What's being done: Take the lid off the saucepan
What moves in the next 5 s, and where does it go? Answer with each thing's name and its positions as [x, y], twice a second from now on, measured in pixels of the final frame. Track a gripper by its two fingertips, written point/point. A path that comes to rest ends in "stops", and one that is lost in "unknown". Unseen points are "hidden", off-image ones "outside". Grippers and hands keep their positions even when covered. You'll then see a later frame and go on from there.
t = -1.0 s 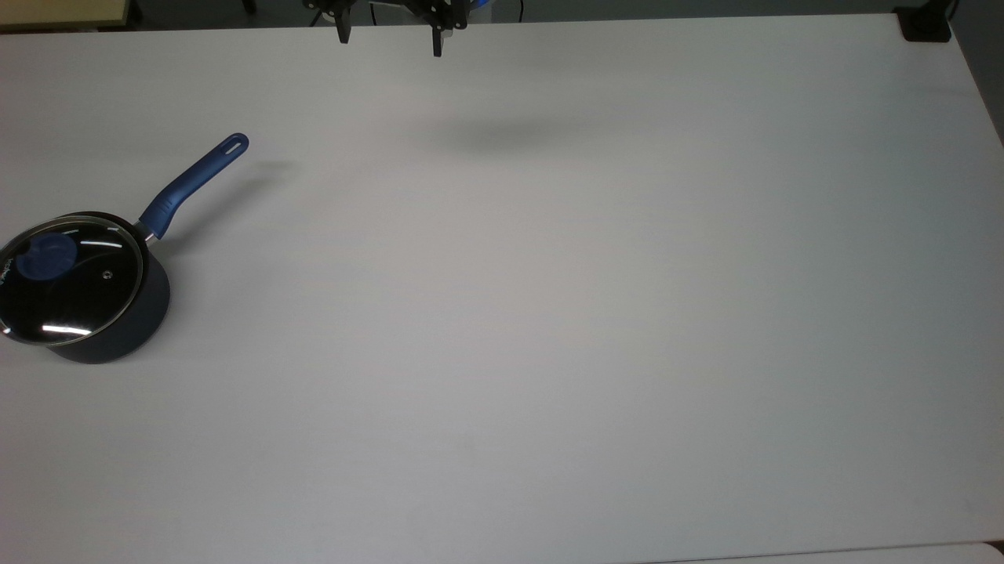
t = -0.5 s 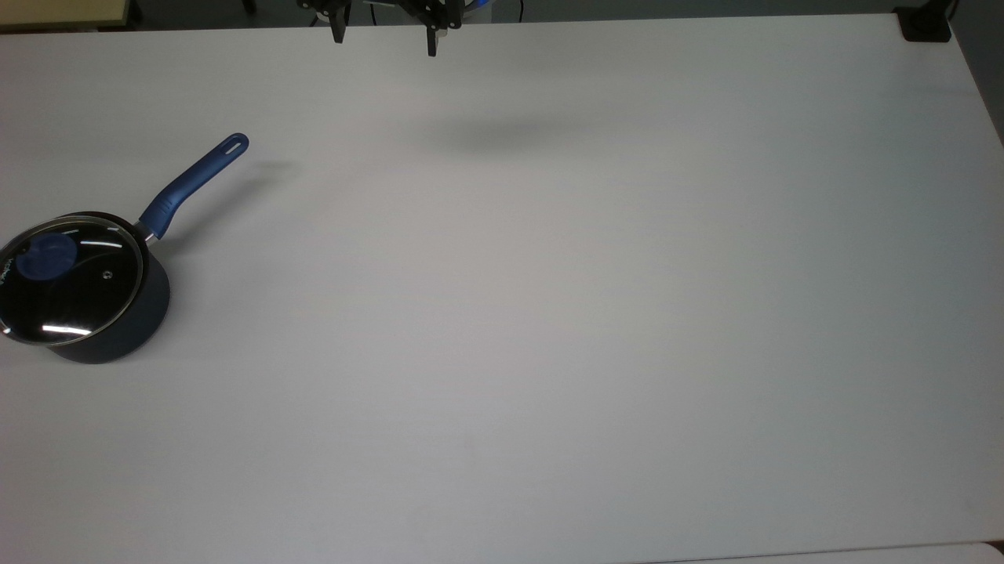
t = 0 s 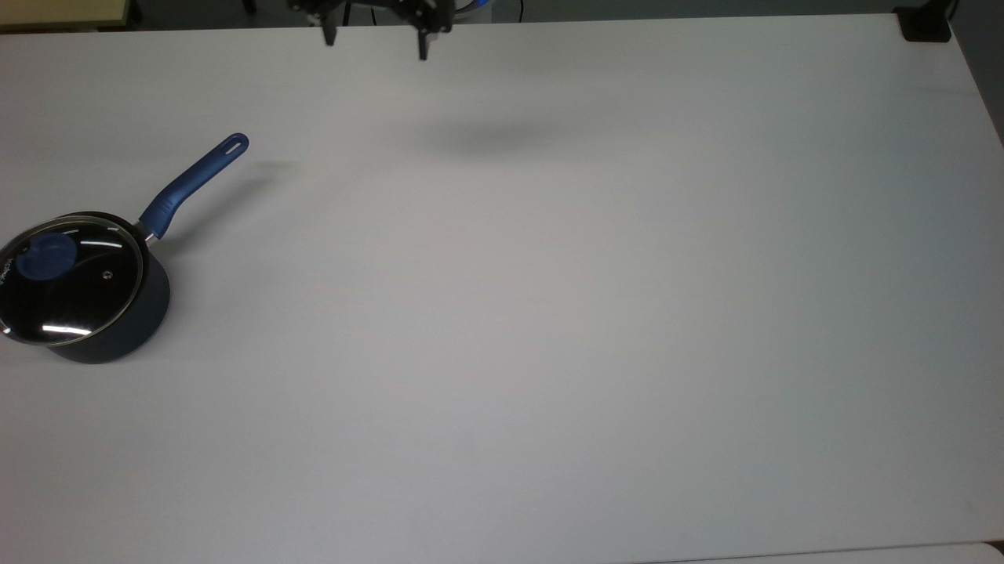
glass lid with blue knob: [66, 279] [66, 279] [66, 279] [66, 279] [61, 280] [64, 280] [65, 279] [67, 281] [70, 278] [189, 258] [385, 240]
gripper: [337, 46]/[422, 59] [205, 104]/[279, 130] [57, 173]/[116, 210] [10, 207]/[72, 243] [5, 231]/[67, 266] [3, 235]/[65, 271] [22, 247]/[84, 282] [33, 256]/[82, 284] [29, 256]/[68, 278] [126, 234]/[172, 250] [360, 242]/[408, 248]

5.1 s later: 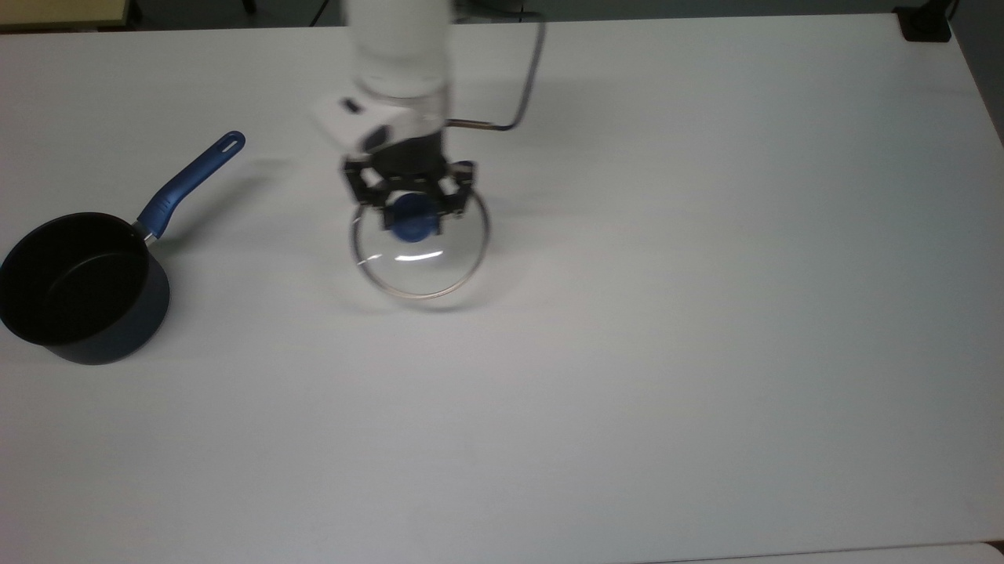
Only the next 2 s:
glass lid with blue knob: [420, 238] [473, 223] [475, 211] stops
gripper: [390, 237]/[438, 243] [463, 225]/[507, 229] [465, 205]/[516, 209] [434, 146]/[512, 158] [389, 67]/[472, 78]

